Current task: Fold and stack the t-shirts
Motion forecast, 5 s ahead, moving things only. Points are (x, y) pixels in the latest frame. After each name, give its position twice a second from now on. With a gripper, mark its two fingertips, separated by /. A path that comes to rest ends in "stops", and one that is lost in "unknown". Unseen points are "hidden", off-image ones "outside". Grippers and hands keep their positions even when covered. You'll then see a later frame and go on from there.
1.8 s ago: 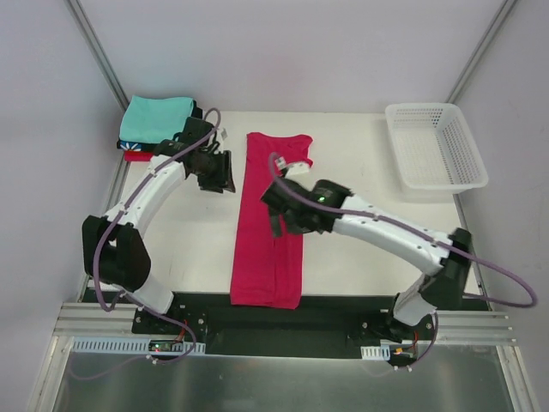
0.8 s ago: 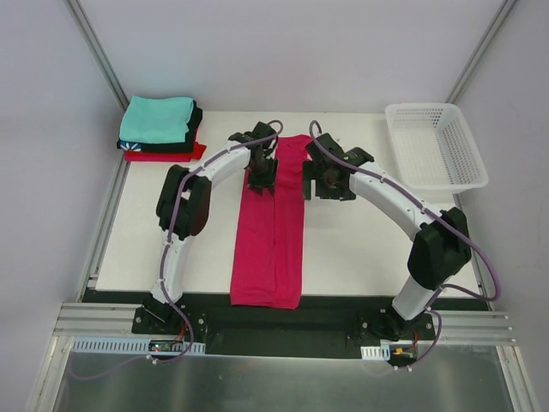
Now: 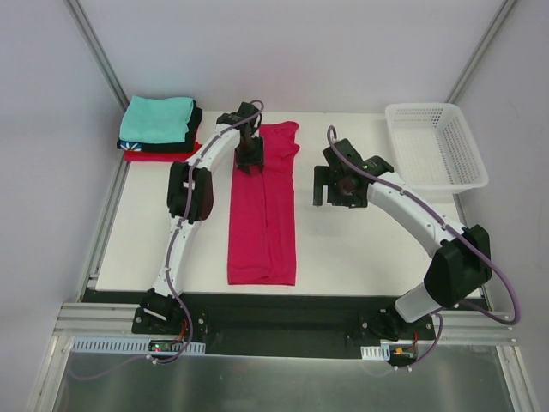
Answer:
robot's left gripper: (250, 173)/(261, 172) (239, 167)/(259, 163) (221, 236)/(236, 230) (222, 259)/(235, 251) (219, 269)/(237, 257) (223, 273)/(233, 267) (225, 275)/(233, 269) (230, 273)/(236, 268) (234, 273)/(239, 269) stops
robot's right gripper: (319, 203)/(349, 205) (316, 210)/(345, 211) (300, 234)/(325, 238) (285, 255)/(307, 259) (290, 260)/(310, 265) (283, 267)/(302, 271) (283, 266)/(301, 271) (279, 264)/(296, 269) (274, 263)/(289, 269) (275, 271)/(281, 273) (278, 274)/(282, 276)

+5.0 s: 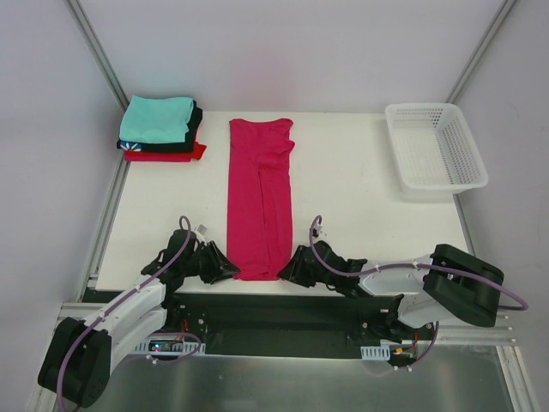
magenta t-shirt: (261, 199) (261, 199) (261, 199) (262, 200) (264, 193) (264, 185) stops
robot's left gripper: (235, 273)/(239, 269) (236, 273)/(237, 272) (235, 275)/(236, 274) (235, 263)/(236, 262) (235, 250)/(236, 249) (238, 228)/(239, 227) (238, 216)/(239, 215) (239, 204)/(240, 204) (240, 196)/(241, 195) (239, 195)/(240, 195) (236, 196)/(244, 190)
robot's right gripper: (277, 274)/(283, 276) (280, 276)/(282, 277) (283, 277)/(284, 278) (283, 275)/(284, 275) (293, 256)/(294, 257) (295, 226)/(296, 226) (291, 213)/(292, 213) (287, 204)/(287, 204) (286, 194)/(286, 194) stops

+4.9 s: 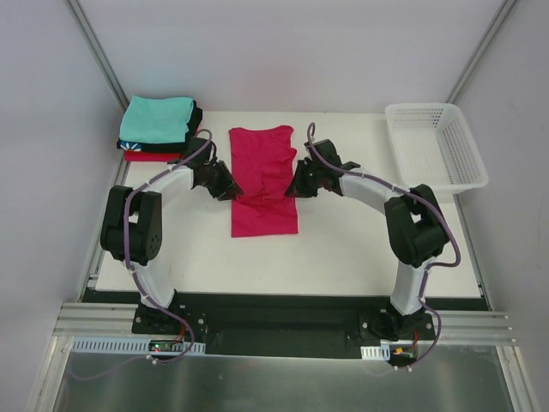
robot's left gripper: (238, 195)/(242, 192) (219, 196)/(240, 180) (231, 202)/(254, 190) (247, 191)/(265, 182) (248, 194)/(264, 186) (246, 197)/(261, 190) (221, 226)/(236, 216) (228, 237)/(239, 228) (238, 233)/(243, 227) (228, 232)/(238, 224) (229, 230)/(236, 225)
robot's right gripper: (286, 194)/(287, 194) (280, 179)/(294, 182) (284, 185)/(284, 185) (284, 194)/(284, 194) (293, 189)/(293, 189) (297, 186)/(298, 187) (306, 207)/(310, 209) (309, 222)/(312, 223) (306, 218)/(309, 219) stops

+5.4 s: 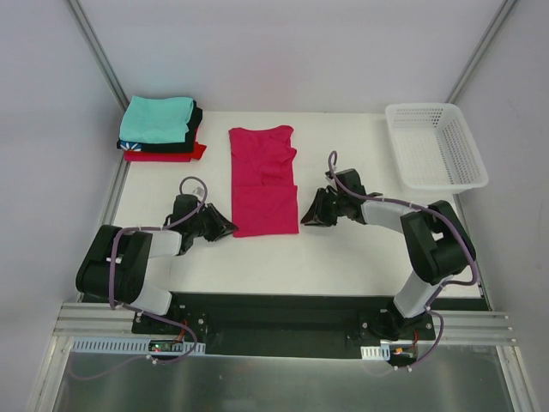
magenta t-shirt: (263, 181) (263, 181) (263, 181) (262, 189) (259, 204) (263, 209) (263, 206) (263, 197) (263, 194) (263, 192) (263, 184)
robot's left gripper: (235, 229)/(236, 227) (235, 229)/(235, 228) (236, 229)/(236, 229) (234, 239)/(234, 238) (227, 252)/(228, 251) (226, 249)/(226, 249) (223, 237)/(223, 237) (225, 210)/(225, 210) (226, 187)/(226, 187) (229, 177)/(229, 177) (231, 160)/(231, 159)
robot's right gripper: (301, 221)/(304, 222) (295, 223)/(302, 226) (288, 227)/(292, 228) (292, 235)/(292, 235) (292, 248)/(292, 248) (297, 255)/(297, 255) (300, 242)/(300, 242) (301, 208)/(301, 208) (297, 186)/(297, 186) (297, 180)/(297, 180) (292, 161)/(292, 161)

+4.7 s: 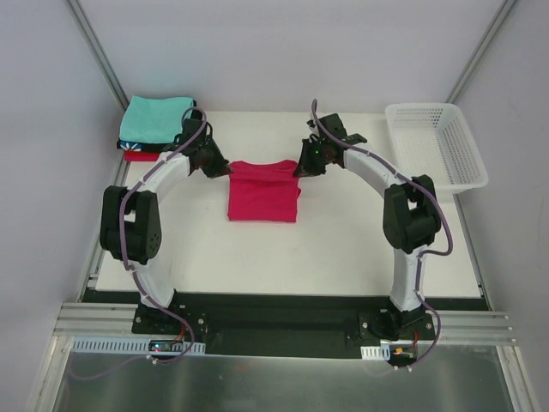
magenta t-shirt: (263, 191) (263, 178) (263, 178) (263, 178) (263, 178) (263, 178) (263, 178) (264, 179) (265, 189) (264, 218) (266, 227)
robot's left gripper: (230, 170)/(230, 170) (231, 157)/(236, 153) (216, 160)/(238, 147) (234, 141)/(254, 133) (240, 181)/(247, 178) (229, 192)/(244, 184) (232, 191)/(239, 187) (236, 190)/(241, 187) (238, 198)/(242, 196) (232, 231)/(237, 229) (221, 228)/(233, 222)
robot's right gripper: (296, 175)/(296, 175) (290, 158)/(301, 162) (286, 159)/(305, 164) (269, 143)/(288, 144) (285, 186)/(305, 189) (288, 190)/(308, 193) (285, 182)/(304, 185) (290, 186)/(292, 187) (291, 206)/(292, 206) (292, 239)/(292, 239) (286, 240)/(307, 238)

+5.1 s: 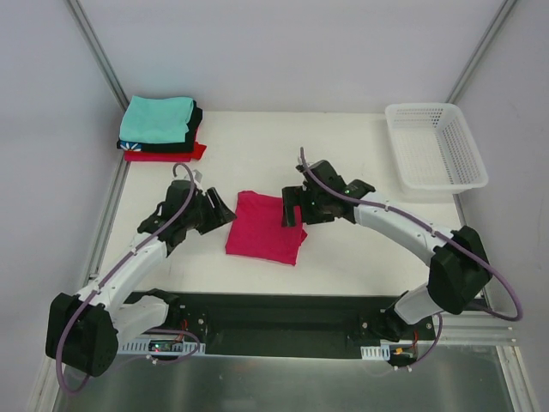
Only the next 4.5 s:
robot's left gripper: (222, 221)/(235, 215) (229, 189)/(243, 186) (235, 196)/(241, 195) (238, 194)/(244, 193) (242, 194)/(247, 193) (239, 188)/(244, 187) (199, 206)/(222, 196) (193, 214)/(221, 204) stops
robot's right gripper: (283, 224)/(309, 221) (292, 203)/(320, 201) (315, 208)/(345, 206) (317, 213)/(346, 211) (324, 214)/(354, 213) (322, 216)/(352, 215) (277, 207)/(304, 200) (267, 218)/(291, 208) (276, 226)/(300, 214) (287, 227)/(312, 218)

